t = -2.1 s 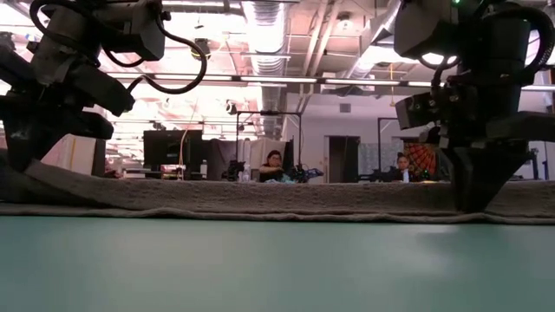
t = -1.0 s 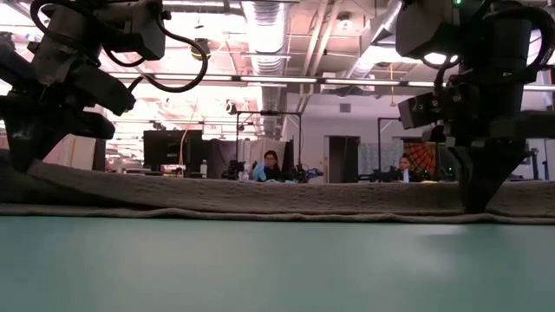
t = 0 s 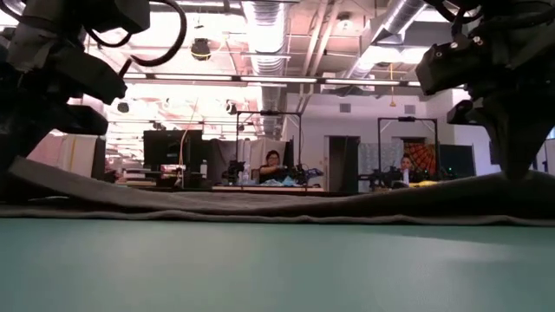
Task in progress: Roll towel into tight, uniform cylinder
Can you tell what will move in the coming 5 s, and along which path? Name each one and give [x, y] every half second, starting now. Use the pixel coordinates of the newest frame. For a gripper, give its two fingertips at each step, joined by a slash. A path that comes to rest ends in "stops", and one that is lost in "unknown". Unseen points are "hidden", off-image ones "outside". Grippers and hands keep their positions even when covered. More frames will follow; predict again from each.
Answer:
grey towel with white label: [277, 204] [277, 198] [277, 208] [277, 209] [277, 210] [277, 211] [277, 211] [277, 211] [275, 210] [258, 212] [236, 215]
left gripper: [1, 174]/[6, 172] [0, 173]/[0, 172] [0, 175]/[2, 174] [12, 186]/[24, 185] [23, 198]/[46, 195] [43, 192]/[69, 191] [74, 161]/[95, 167] [110, 194]/[126, 193] [103, 204]/[115, 201] [84, 180]/[102, 186] [74, 177]/[96, 185]
right gripper: [512, 179]/[520, 179] [527, 180]/[536, 180] [544, 179]/[553, 180] [530, 186]/[542, 185] [516, 192]/[531, 189] [499, 197]/[515, 193] [477, 198]/[491, 195] [477, 197]/[484, 196] [448, 204]/[453, 203] [412, 178]/[416, 178] [404, 172]/[407, 172]

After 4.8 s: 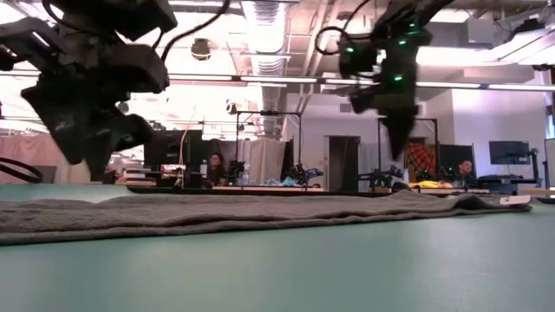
grey towel with white label: [247, 213] [223, 216] [203, 219] [195, 221] [193, 222] stops
left gripper: [74, 164]/[96, 176] [75, 192]/[96, 196] [78, 179]/[102, 188] [47, 186]/[77, 197] [28, 205]/[60, 207] [28, 206]/[61, 206] [32, 202]/[67, 206] [37, 197]/[74, 206] [38, 210]/[75, 212] stops
right gripper: [394, 160]/[397, 159] [415, 186]/[419, 185] [403, 181]/[407, 181] [362, 168]/[366, 167] [318, 144]/[322, 149] [221, 168]/[226, 179] [135, 132]/[144, 146] [61, 67]/[74, 84] [4, 219]/[5, 232] [0, 153]/[0, 170] [13, 241]/[29, 255]

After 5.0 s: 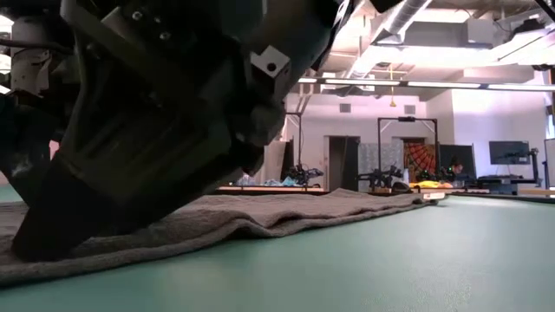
grey towel with white label: [191, 223] [191, 223] [191, 223] [191, 223] [185, 224] [185, 224] [169, 227] [160, 231] [158, 232] [254, 208] [280, 203]
left gripper: [39, 212]/[74, 213] [39, 212]/[73, 213] [34, 213]/[70, 213] [34, 213]/[69, 213] [3, 203]/[43, 212] [0, 189]/[0, 194] outside outside outside [85, 212]/[96, 211] [114, 141]/[120, 140]
right gripper: [14, 248]/[31, 261] [56, 117]/[78, 132] [95, 213]/[114, 226] [114, 165]/[130, 179] [154, 161]/[191, 177] [331, 121]/[336, 122] [373, 196]/[378, 196] [362, 199]/[368, 199] [366, 196]/[373, 196] [469, 200]/[479, 200] [542, 191]/[544, 191]

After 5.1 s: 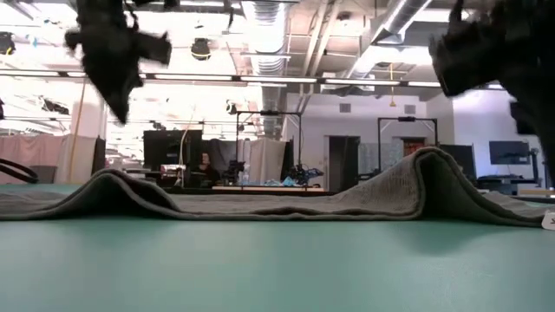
grey towel with white label: [282, 203] [282, 203] [296, 209] [303, 216] [307, 219] [304, 217] [283, 215] [277, 214] stops
left gripper: [121, 123]/[126, 122] [88, 180]/[94, 180] [104, 191]/[110, 191] [139, 184]/[145, 183] [159, 195]/[168, 195] [167, 198]/[174, 198] [138, 193]/[143, 193] [169, 174]/[174, 173] [254, 183]/[277, 189] [347, 201]/[395, 215] [421, 218]/[486, 242]
right gripper: [553, 189]/[553, 189] [421, 156]/[427, 156] [471, 199]/[482, 199] [440, 161]/[449, 162] [452, 195]/[459, 196] [501, 217]/[511, 216] [467, 196]/[476, 196] [457, 168]/[464, 167] [458, 173]/[471, 171] [459, 185]/[479, 183] [458, 198]/[484, 195]

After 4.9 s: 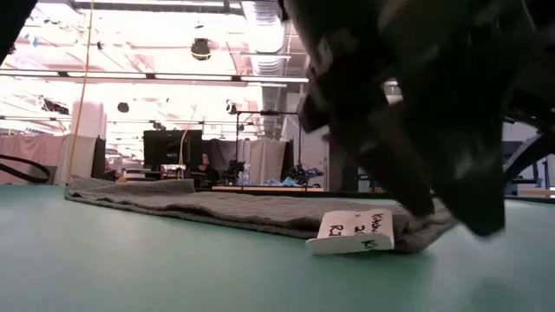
grey towel with white label: [277, 214] [277, 216] [281, 215] [282, 214] [343, 201] [347, 221] [348, 216] [350, 211] [351, 206] stops
left gripper: [422, 215]/[488, 236] [414, 232]/[479, 265] [423, 242]/[466, 263] [409, 245]/[423, 250] [395, 208]/[410, 212] outside outside outside [258, 68]/[264, 29] [351, 43]/[362, 5] [380, 84]/[413, 19]
right gripper: [460, 195]/[486, 192] [452, 209]/[477, 207] [456, 213]/[475, 211] [467, 213]/[473, 216] [553, 178]/[553, 178] outside outside outside [533, 227]/[551, 224] stops

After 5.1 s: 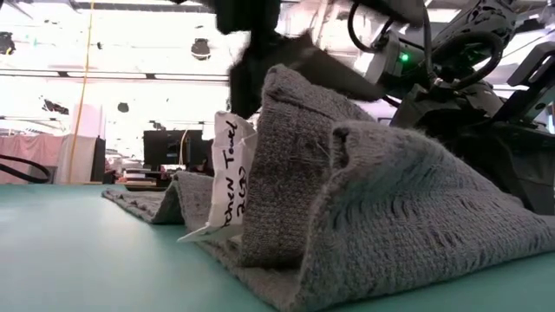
grey towel with white label: [351, 206] [351, 211] [351, 211] [352, 210] [354, 208] [356, 208] [356, 213] [356, 218] [356, 222] [359, 225] [364, 226]
left gripper: [382, 95]/[421, 23] [416, 173]/[521, 206] [421, 185]/[501, 210] [432, 189]/[492, 202] [465, 157]/[522, 150] [484, 154]/[538, 139] [480, 193]/[532, 188] [475, 232]/[526, 237] [466, 257]/[511, 269] [460, 253]/[495, 264] [468, 243]/[499, 251]
right gripper: [532, 227]/[549, 224] [532, 227]/[549, 224] [532, 227]/[549, 224] [532, 227]/[549, 224] [532, 227]/[549, 224] [527, 225]/[544, 222] [514, 219]/[530, 216] [502, 213]/[516, 211] [493, 211]/[509, 210] [489, 178]/[506, 177] [487, 126]/[501, 124]

